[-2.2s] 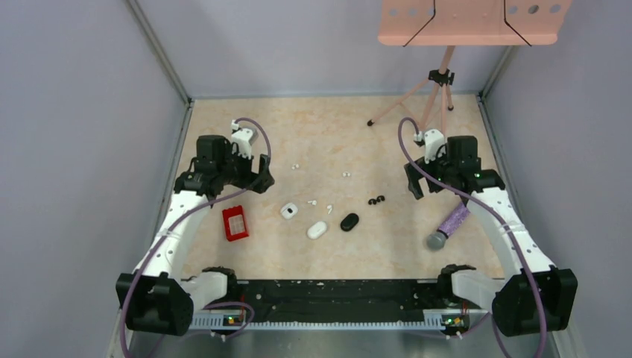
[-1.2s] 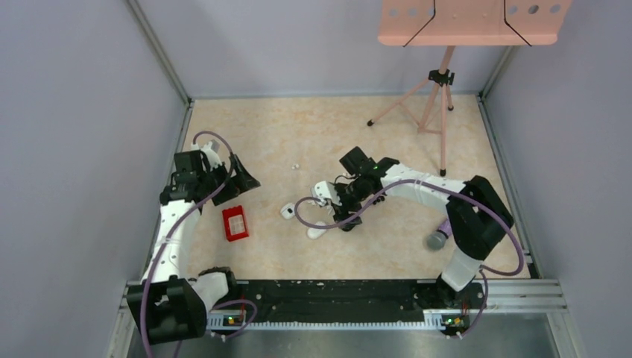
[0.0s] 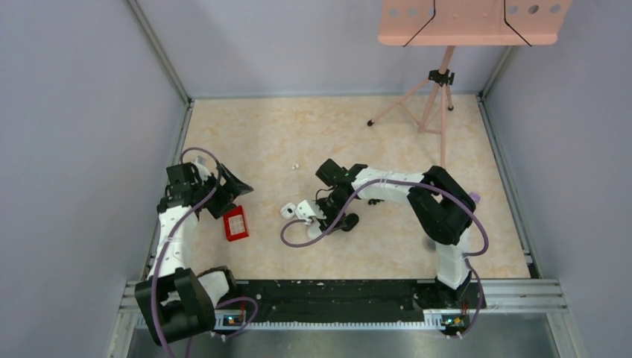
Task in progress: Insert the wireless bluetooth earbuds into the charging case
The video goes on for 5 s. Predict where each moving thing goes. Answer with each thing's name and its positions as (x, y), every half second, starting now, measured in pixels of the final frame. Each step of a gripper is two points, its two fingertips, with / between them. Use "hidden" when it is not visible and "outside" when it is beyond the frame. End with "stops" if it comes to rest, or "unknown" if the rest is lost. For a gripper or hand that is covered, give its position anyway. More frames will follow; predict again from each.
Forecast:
white oval charging case: (315, 229) (314, 219) (314, 173) (317, 144) (312, 145) (310, 143) (310, 143) (311, 147) (312, 156) stops
robot's left gripper: (236, 206)/(252, 189) (238, 202)/(252, 186) (271, 160)/(285, 160) (304, 151)/(311, 161) (311, 146)/(316, 155) (315, 149)/(317, 153) (316, 147)/(318, 151) (318, 149)/(319, 152) (317, 154)/(318, 161) (317, 160)/(317, 168) (316, 158)/(317, 166)
robot's right gripper: (327, 234)/(318, 221) (321, 228)/(316, 219) (322, 169)/(322, 157) (325, 148)/(329, 136) (320, 154)/(324, 141) (319, 152)/(323, 139) (318, 151)/(322, 139) (327, 164)/(336, 133) (323, 166)/(327, 141) (319, 165)/(324, 143) (320, 161)/(327, 141)

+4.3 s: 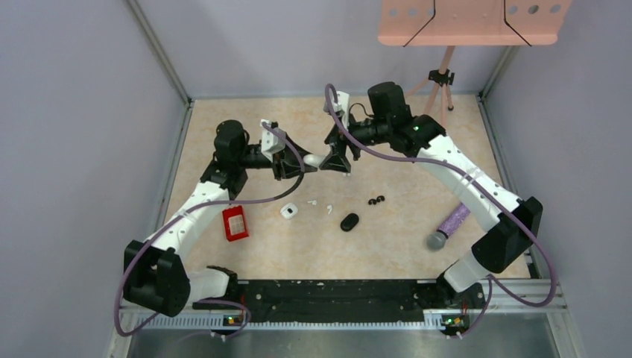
robot's right gripper: (320, 166)/(324, 143) (319, 163)/(325, 142) (321, 157)/(328, 137) (323, 150)/(331, 133) (323, 150)/(330, 133) (324, 162)/(327, 144) (322, 164)/(323, 153) (324, 160)/(324, 157) stops

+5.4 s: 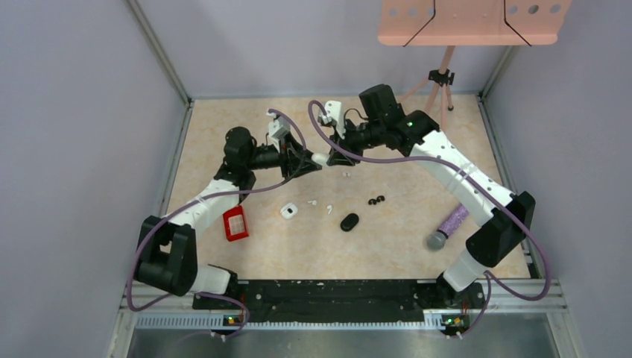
white oval charging case: (320, 159) (319, 155) (319, 155) (320, 157) (316, 159) (304, 160) (293, 162) (288, 163) stops
robot's left gripper: (321, 160)/(322, 166) (321, 157)/(322, 163) (321, 159)/(322, 165) (322, 166)/(322, 172) (301, 158)/(304, 162) (289, 156)/(292, 160) (286, 161)/(289, 165) (285, 173)/(288, 177) stops
robot's right gripper: (328, 162)/(329, 155) (328, 156)/(330, 149) (328, 154)/(330, 147) (329, 142)/(332, 135) (322, 111)/(331, 86) (320, 137)/(322, 110) (339, 152)/(348, 136) (343, 161)/(346, 156) (344, 169)/(347, 163) (346, 173)/(348, 168) (346, 176)/(348, 172)

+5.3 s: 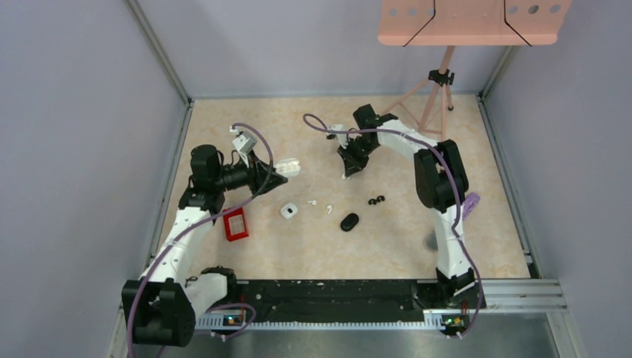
white oval charging case: (287, 167) (297, 161) (308, 156) (314, 152) stops
first white earbud: (345, 177) (332, 155) (315, 130) (307, 140) (306, 145) (306, 146) stops
robot's left gripper: (284, 174)/(287, 178) (293, 173)/(295, 178) (305, 159)/(307, 164) (310, 157)/(313, 163) stops
robot's right gripper: (346, 175)/(347, 175) (346, 145)/(346, 144) (317, 131)/(317, 130) (309, 140)/(310, 139) (309, 145)/(309, 144) (308, 147)/(308, 146) (314, 146)/(314, 145) (318, 147)/(318, 146) (319, 146)/(320, 145) (322, 147)/(322, 146) (323, 150)/(324, 148)

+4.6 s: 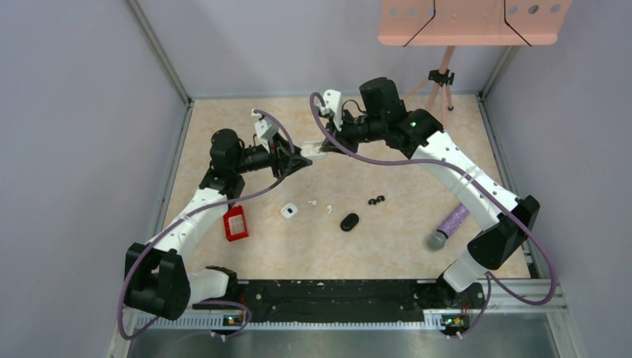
white oval charging case: (313, 150) (313, 150) (308, 147) (285, 136) (270, 138) (262, 139) stops
first white earbud: (308, 150) (308, 151) (303, 148) (281, 139) (266, 141) (258, 142) stops
robot's left gripper: (310, 155)/(312, 160) (310, 155)/(312, 161) (308, 153)/(311, 158) (271, 142)/(276, 146) (259, 149)/(265, 151) stops
robot's right gripper: (322, 147)/(323, 146) (324, 150)/(324, 146) (325, 134)/(327, 128) (334, 152)/(338, 147) (306, 164)/(309, 161) (300, 162)/(303, 160) (295, 162)/(298, 159) (293, 164)/(296, 162) (293, 164)/(294, 164) (297, 161)/(298, 161) (297, 156)/(299, 154)

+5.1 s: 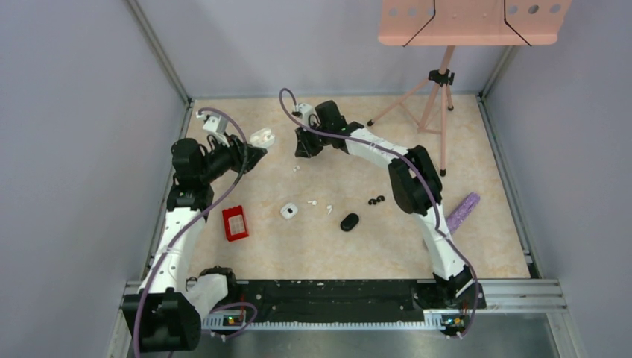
white oval charging case: (263, 137) (262, 140) (262, 141) (262, 141) (262, 140) (261, 139) (272, 139) (303, 151) (308, 152) stops
first white earbud: (259, 140) (258, 143) (258, 144) (258, 144) (258, 143) (257, 142) (268, 142) (299, 152) (304, 153) (304, 150) hidden
second white earbud: (296, 168) (296, 168) (296, 168) (296, 168) (296, 170) (296, 172) (313, 145) (302, 127) (299, 145) stops
robot's left gripper: (260, 148)/(265, 149) (259, 150)/(265, 152) (260, 151)/(265, 153) (260, 151)/(265, 152) (259, 150)/(264, 151) (259, 149)/(264, 151) (270, 149)/(274, 150) (301, 158)/(303, 163) (305, 156)/(307, 162) stops
robot's right gripper: (296, 155)/(298, 153) (297, 160)/(299, 157) (296, 164)/(298, 161) (295, 165)/(297, 163) (295, 167)/(297, 165) (295, 170)/(295, 169) (315, 147)/(316, 146) (301, 127)/(301, 126) (300, 144)/(300, 143) (300, 145)/(300, 144) (300, 150)/(300, 146)

